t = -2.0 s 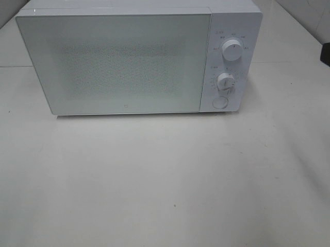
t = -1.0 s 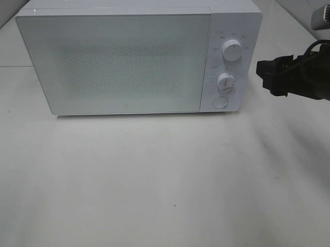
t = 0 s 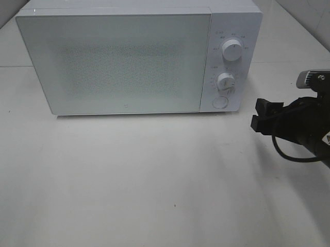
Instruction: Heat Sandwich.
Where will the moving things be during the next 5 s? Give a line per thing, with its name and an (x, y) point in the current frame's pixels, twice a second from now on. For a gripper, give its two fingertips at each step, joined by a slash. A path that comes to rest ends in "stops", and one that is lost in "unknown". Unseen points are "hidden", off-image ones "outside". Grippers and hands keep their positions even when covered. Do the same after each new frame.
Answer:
black robot gripper: (259, 103)/(257, 109) (254, 102)/(252, 107) (249, 101)/(246, 105) (245, 103)/(242, 106) (249, 112)/(248, 116) (245, 113)/(246, 118) (236, 110)/(236, 115) (231, 106)/(231, 111) (227, 101)/(227, 105) (221, 102)/(221, 106) (220, 100)/(220, 104)

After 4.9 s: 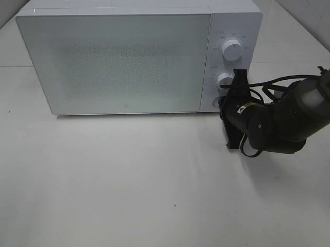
white microwave door: (119, 65) (102, 84) (86, 103) (69, 122) stops
black robot gripper: (220, 100)/(220, 104) (219, 100)/(219, 104) (217, 100)/(217, 104) (216, 100)/(216, 104) (220, 101)/(220, 105) (223, 114)/(224, 118) (226, 121)/(228, 125) (221, 103)/(223, 110) (251, 127)/(254, 134) (263, 128)/(266, 134) (279, 123)/(283, 132)

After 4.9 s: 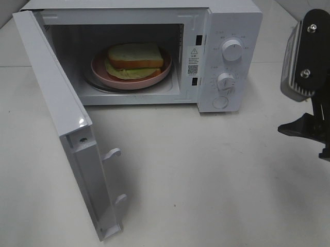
pink plate with sandwich: (131, 67) (131, 67) (131, 67) (131, 67) (131, 67) (131, 67) (131, 67) (132, 66) (135, 64) (137, 63) (135, 65)
black robot gripper: (280, 127)/(284, 132) (277, 108)/(283, 131) (238, 90)/(247, 121) (190, 75)/(200, 105) (162, 69)/(170, 96) (144, 70)/(149, 93) (136, 71)/(140, 91) (135, 75)/(138, 88) (138, 77)/(140, 87) (141, 78)/(142, 86) (142, 80)/(145, 87)

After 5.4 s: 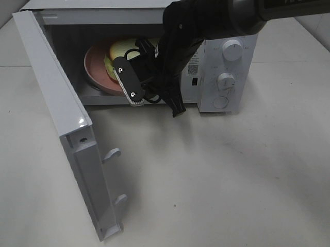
pink plate with sandwich: (128, 67) (131, 72) (144, 78) (171, 90) (203, 101) (237, 106) (276, 101) (309, 107) (329, 113) (329, 111) (326, 107)
black robot gripper: (143, 82)/(146, 88) (155, 88)/(158, 94) (175, 97)/(178, 103) (210, 115)/(213, 121) (243, 133)/(243, 145) (277, 142)/(273, 155) (314, 137)/(311, 149) (329, 137)/(329, 147) outside (329, 126)/(329, 134) (313, 121)/(313, 128)

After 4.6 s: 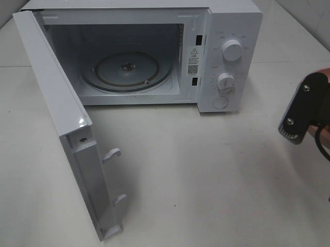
pink plate with sandwich: (329, 111) (325, 105) (329, 114) (329, 116) (329, 128) (329, 140) (329, 145) stops
black robot gripper: (329, 126)/(329, 134) (309, 119)/(309, 127) (307, 119)/(305, 126) (324, 118)/(322, 124) (325, 130)/(322, 135) (315, 144)/(311, 149) (310, 147)/(302, 153) (309, 143)/(294, 150) (302, 135)/(282, 143) (317, 130)/(305, 137) outside

